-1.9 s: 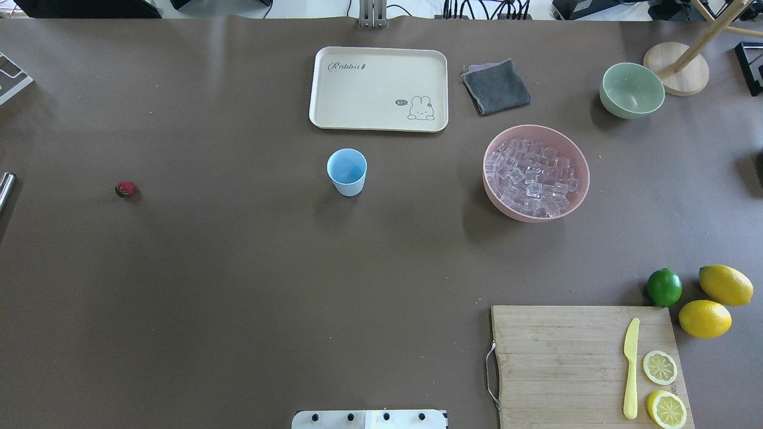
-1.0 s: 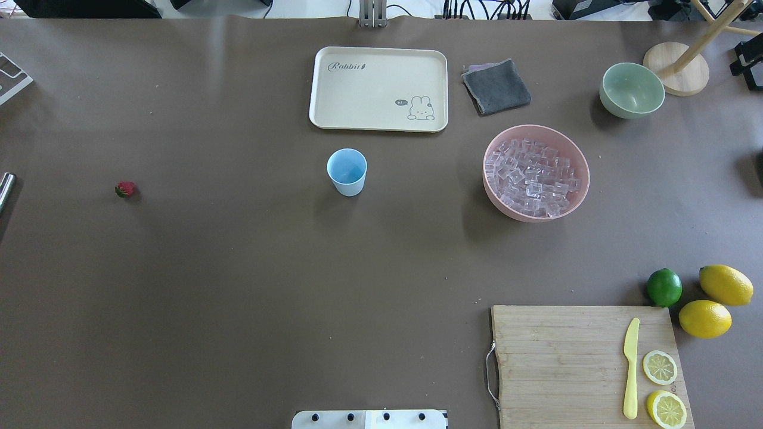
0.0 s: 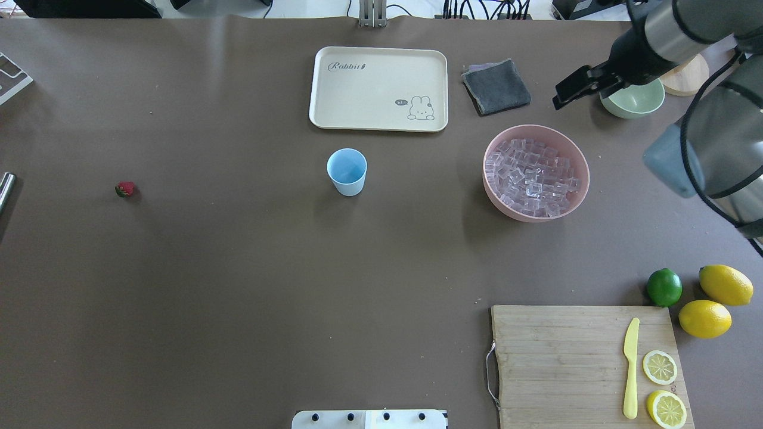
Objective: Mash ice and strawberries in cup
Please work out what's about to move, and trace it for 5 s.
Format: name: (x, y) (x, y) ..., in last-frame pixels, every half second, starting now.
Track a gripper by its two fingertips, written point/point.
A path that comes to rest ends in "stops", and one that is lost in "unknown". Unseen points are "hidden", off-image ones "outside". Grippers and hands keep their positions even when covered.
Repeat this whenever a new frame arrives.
clear ice cube: (521, 175) (521, 175) (521, 175) (521, 175) (521, 175) (521, 175) (521, 175) (521, 175) (522, 167) (460, 132) (386, 129)
robot's right gripper: (547, 110)/(589, 98) (503, 150)/(541, 134) (499, 167)/(529, 153) (503, 169)/(532, 155) (501, 172)/(529, 158) (501, 173)/(526, 160) (504, 173)/(523, 164) (508, 172)/(520, 166) (509, 162)/(520, 157) (459, 126)/(471, 122) (367, 121)/(379, 119)

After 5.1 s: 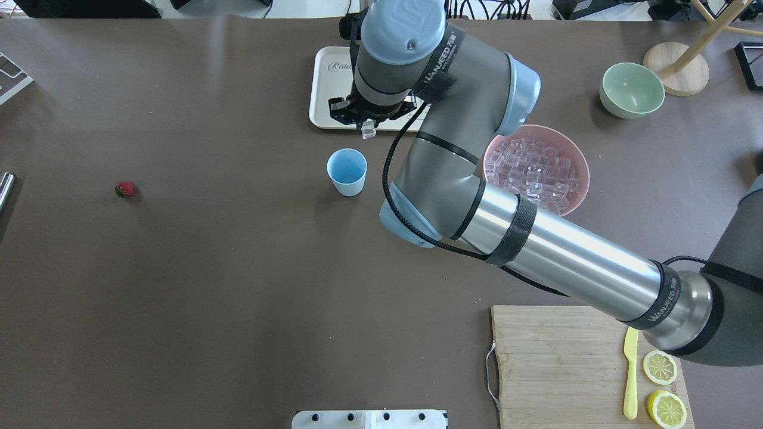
clear ice cube: (368, 130) (347, 155) (346, 165) (347, 176) stops
robot's right gripper: (354, 126)/(367, 125) (337, 146)/(349, 145) (338, 153)/(350, 151) (336, 155)/(354, 152) (343, 127)/(382, 122) (459, 121)/(503, 122) (528, 155)/(575, 159) (519, 179)/(565, 183) (516, 183)/(552, 184) stops

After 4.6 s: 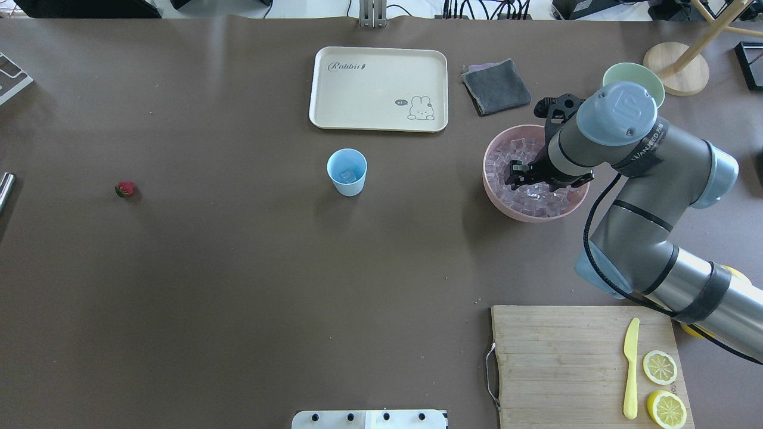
clear ice cube: (534, 189) (534, 189) (534, 189) (534, 189) (522, 165) (440, 123) (365, 124) (347, 141) (347, 156) (347, 161) (349, 174)
robot's right gripper: (514, 184)/(549, 186) (517, 186)/(546, 187) (519, 186)/(541, 187) (523, 185)/(537, 186) (511, 169)/(524, 170) (434, 121)/(448, 122) (353, 122)/(366, 122) (342, 142)/(355, 141) (344, 153)/(356, 152) (341, 157)/(354, 155) (339, 158)/(361, 156)

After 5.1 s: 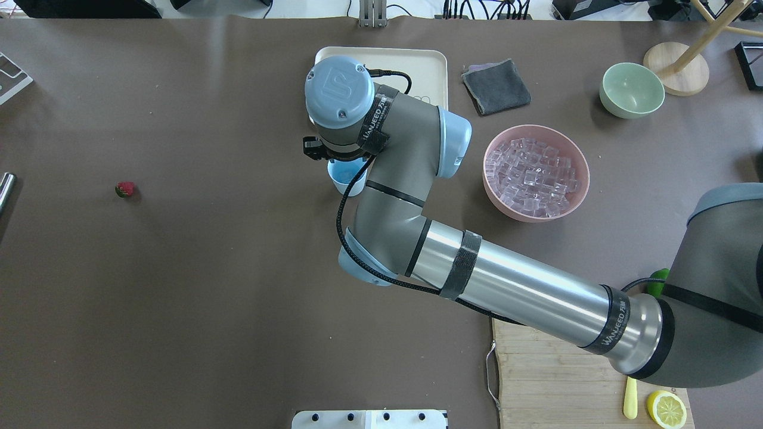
clear ice cube: (533, 175) hidden hidden (533, 175) (533, 175) hidden hidden hidden hidden (497, 135) hidden
robot's right gripper: (337, 155)/(363, 153) (372, 106)/(410, 105) (484, 116)/(519, 105) (511, 155)/(541, 137) (522, 176)/(550, 156) (520, 184)/(546, 164) (521, 185)/(545, 168) (525, 183)/(538, 173) (525, 181)/(536, 172) (513, 154)/(525, 148) (427, 121)/(442, 117)

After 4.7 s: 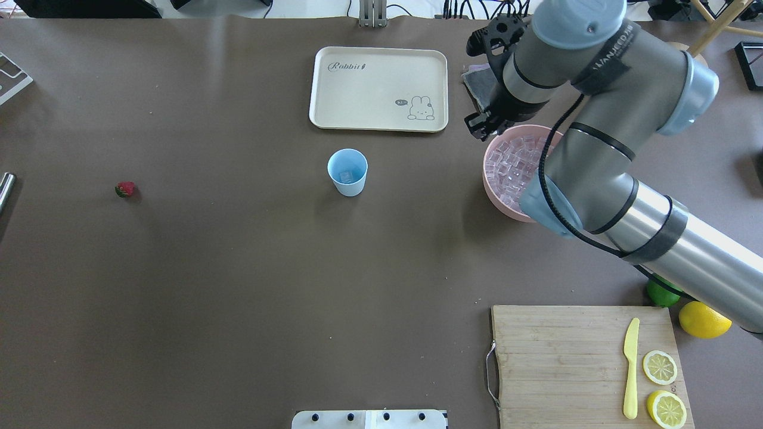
clear ice cube: (497, 135) hidden hidden hidden hidden hidden hidden (346, 174) stops
robot's left gripper: outside outside outside outside outside outside outside outside/(8, 117) (54, 125)/(93, 137) (94, 143)/(130, 156) (106, 165)/(139, 177)
robot's right gripper: (483, 136)/(496, 130) (392, 122)/(407, 119) (346, 138)/(361, 136) (344, 150)/(358, 148) (343, 161)/(357, 158) (342, 161)/(356, 158) (332, 163)/(362, 156) (358, 126)/(393, 120) (508, 79)/(541, 72) (628, 79)/(660, 69) (695, 91)/(727, 79)

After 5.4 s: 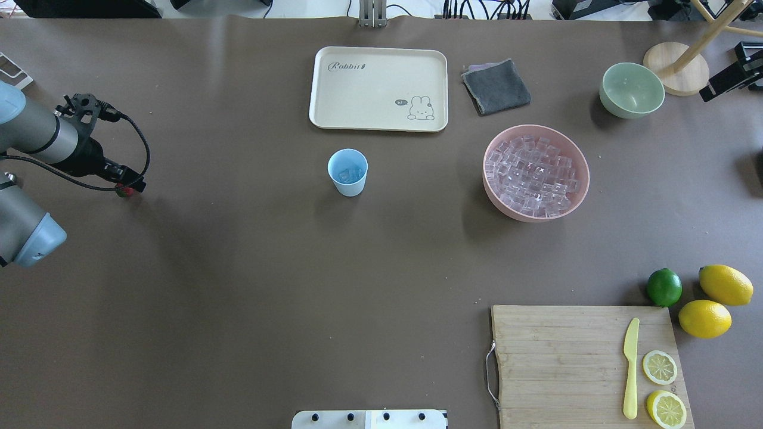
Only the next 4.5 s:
red strawberry: (125, 189) (125, 189) (125, 189) (126, 187) (130, 179) (137, 165) (221, 173) (295, 154) (320, 137) (320, 137)
robot's left gripper: (116, 178)/(146, 189) (122, 182)/(147, 190) (125, 182)/(142, 187) (129, 182)/(138, 184) (133, 178)/(141, 181) (160, 134)/(170, 136) (250, 109)/(250, 109) (306, 118)/(306, 118) (316, 117)/(325, 117) (294, 103)/(332, 102)

